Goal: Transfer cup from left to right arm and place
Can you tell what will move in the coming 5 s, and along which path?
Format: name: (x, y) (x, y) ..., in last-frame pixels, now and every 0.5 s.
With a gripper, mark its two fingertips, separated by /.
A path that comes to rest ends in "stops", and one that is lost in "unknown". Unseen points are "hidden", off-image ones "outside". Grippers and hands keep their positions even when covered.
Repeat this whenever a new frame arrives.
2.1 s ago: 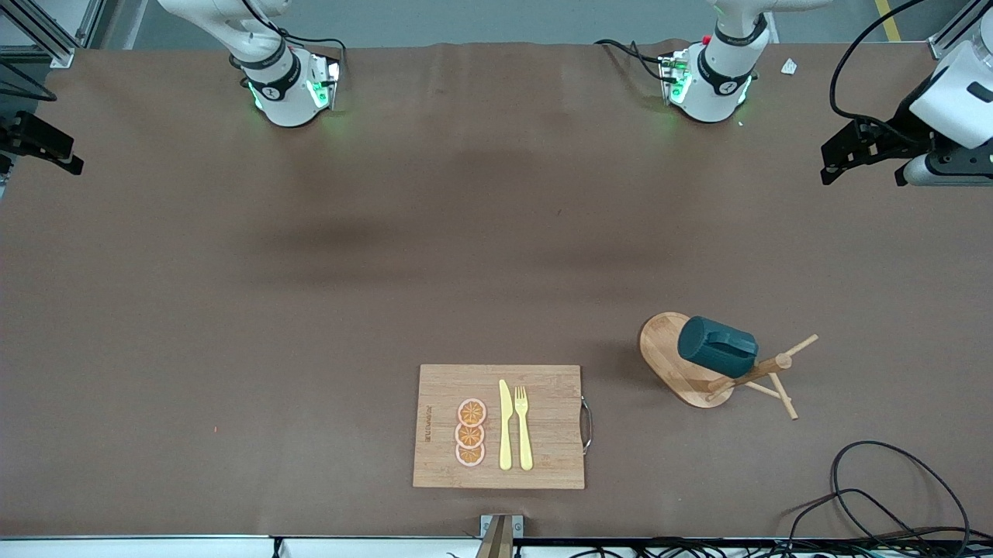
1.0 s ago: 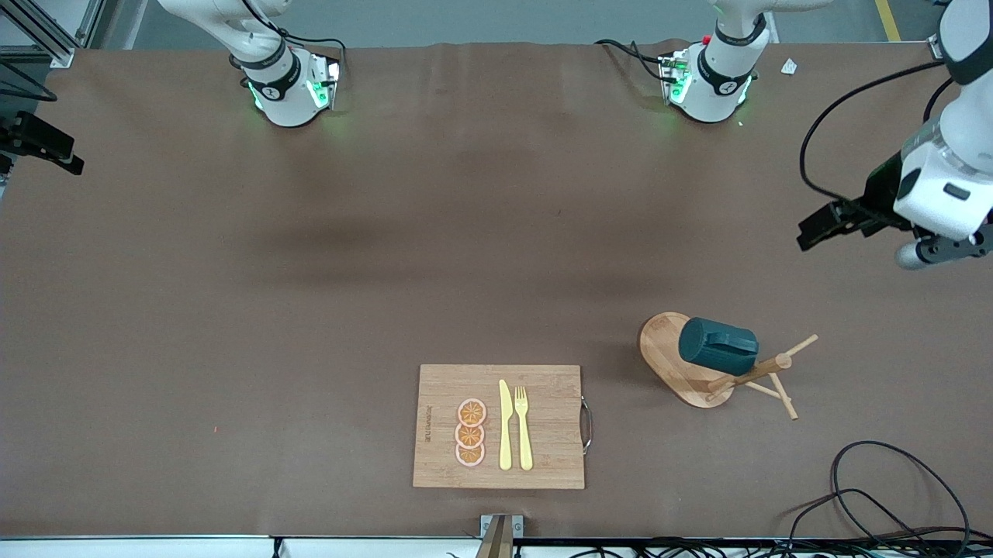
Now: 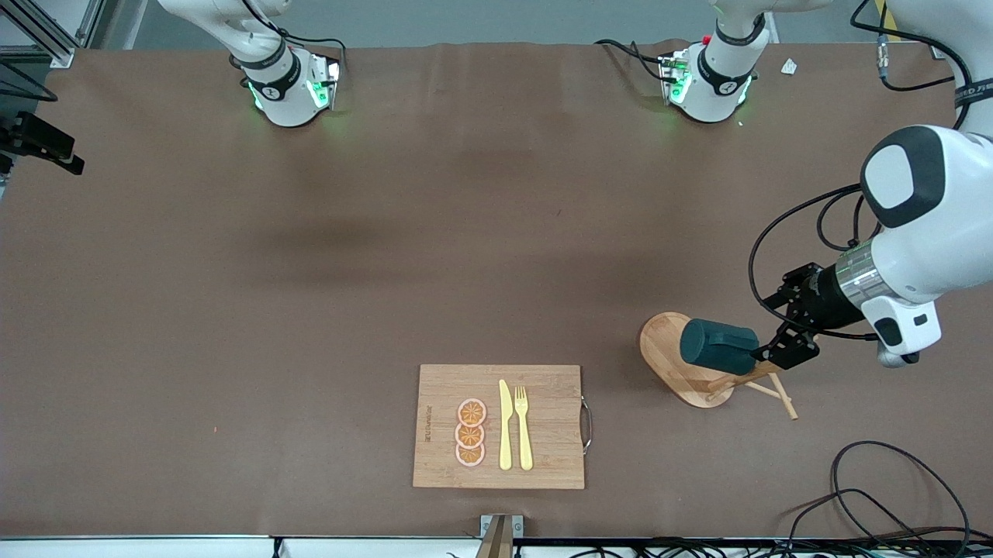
dark teal cup: (717, 346) (717, 346) (717, 346) (715, 345) (713, 344) (715, 348) (668, 333) (577, 310) (490, 291) (462, 288) (450, 289)
robot's left gripper: (756, 356)/(764, 309) (733, 362)/(737, 313) (725, 368)/(728, 319) (719, 369)/(722, 322) (717, 367)/(720, 327) (721, 372)/(724, 331) (681, 361)/(687, 319) (567, 324)/(580, 285) (475, 302)/(498, 274) (437, 285)/(471, 273) (432, 287)/(467, 285)
robot's right gripper: (11, 167)/(80, 169) (12, 167)/(80, 169) (12, 167)/(80, 168) (12, 167)/(80, 168) (12, 167)/(80, 168) (12, 167)/(80, 168) (12, 167)/(80, 168) (12, 167)/(80, 168) (12, 167)/(80, 168) (3, 166)/(72, 168) (3, 205)/(69, 210)

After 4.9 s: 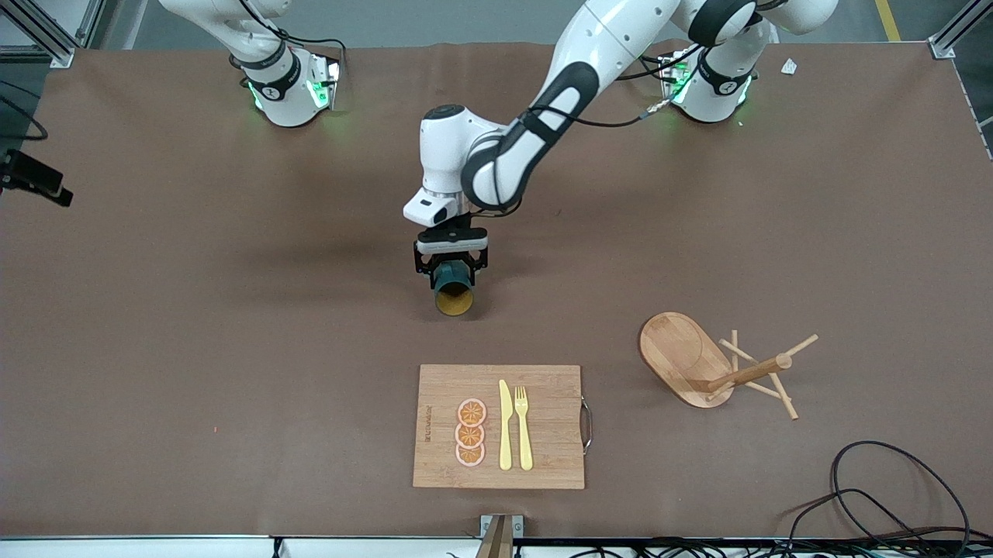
robot's left gripper: (433, 286)/(469, 283) (419, 286)/(454, 291) (423, 277)/(461, 282) (441, 240)/(478, 237) (441, 195)/(478, 182) (459, 172)/(499, 150) (524, 212)/(572, 186) (618, 264)/(674, 242) (725, 274)/(786, 258) (789, 248)/(857, 240) (833, 212)/(900, 207)
robot's right gripper: (0, 195)/(67, 199) outside/(64, 230) (21, 249)/(83, 253) (20, 250)/(82, 254) (34, 257)/(94, 262) (103, 265)/(158, 272) (228, 261)/(273, 276) (311, 252)/(353, 271) (385, 252)/(427, 262) (400, 262)/(441, 270) (404, 261)/(443, 268)

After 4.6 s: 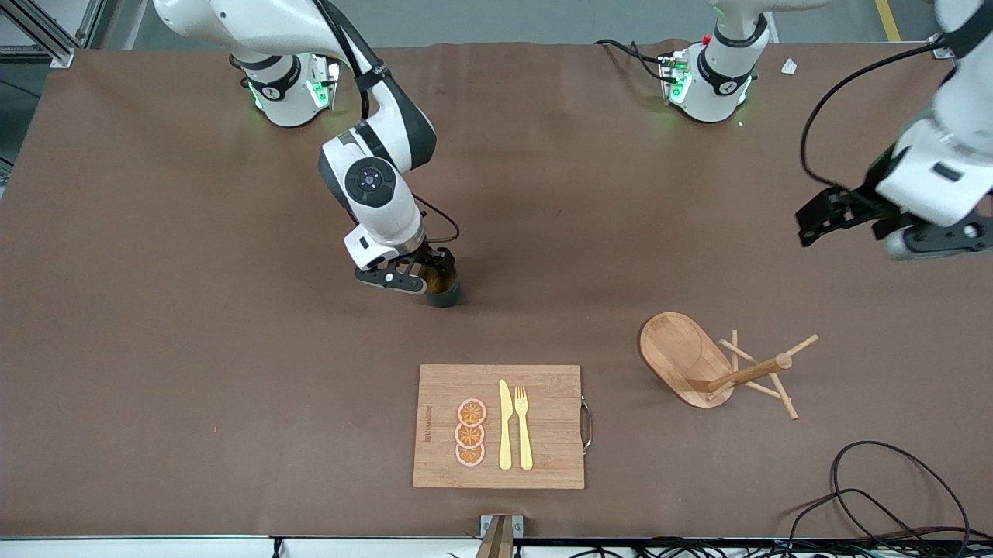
dark teal cup: (441, 281) (441, 281) (436, 278) (385, 281) (315, 290) (278, 293) (241, 296) (217, 297) stops
robot's left gripper: (803, 241)/(871, 235) (833, 209)/(900, 205) (843, 203)/(910, 199) (840, 202)/(908, 198) (843, 195)/(912, 191) (843, 194)/(912, 190) (836, 194)/(905, 191) stops
robot's right gripper: (400, 262)/(441, 270) (406, 261)/(443, 267) (419, 268)/(425, 269) (379, 282)/(380, 282) (250, 304)/(251, 302) (196, 313)/(198, 312) (191, 313)/(193, 311) (196, 309)/(197, 307) (196, 308)/(200, 304) (170, 312)/(199, 286) (116, 294)/(166, 273)

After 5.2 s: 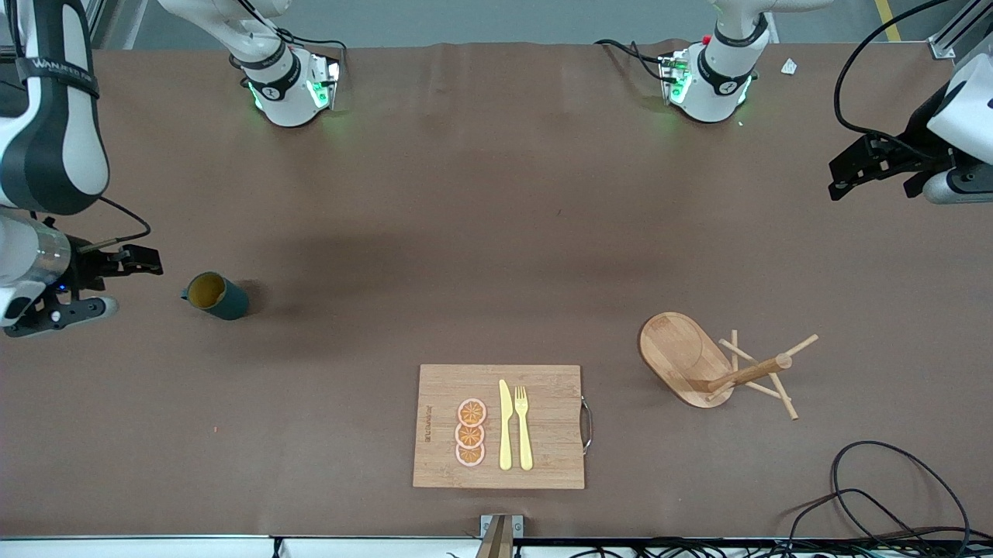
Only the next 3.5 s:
robot's right gripper: (103, 284)/(157, 269) (70, 271)/(130, 259) (30, 256)/(95, 250) (29, 223)/(91, 225) (23, 196)/(86, 198) (14, 184)/(81, 185) (2, 174)/(71, 175) (2, 166)/(71, 168)

